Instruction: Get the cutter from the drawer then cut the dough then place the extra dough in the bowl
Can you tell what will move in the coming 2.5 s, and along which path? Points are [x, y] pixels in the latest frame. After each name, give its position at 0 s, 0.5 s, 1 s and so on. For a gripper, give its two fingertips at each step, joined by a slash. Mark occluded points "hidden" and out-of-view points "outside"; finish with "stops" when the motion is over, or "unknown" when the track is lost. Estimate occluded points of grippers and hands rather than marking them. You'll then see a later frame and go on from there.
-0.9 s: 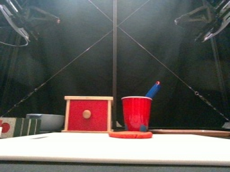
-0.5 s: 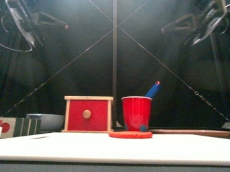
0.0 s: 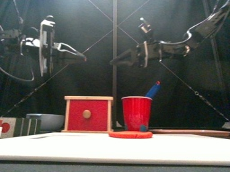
robot's left gripper: [78, 53]/[79, 52] [88, 93]/[96, 74] [80, 108]/[91, 90] [79, 120]/[91, 103] [82, 118]/[93, 102] [83, 117]/[92, 105]
robot's right gripper: [117, 58]/[117, 58] [87, 85]/[87, 85] [86, 95]/[86, 95] stops

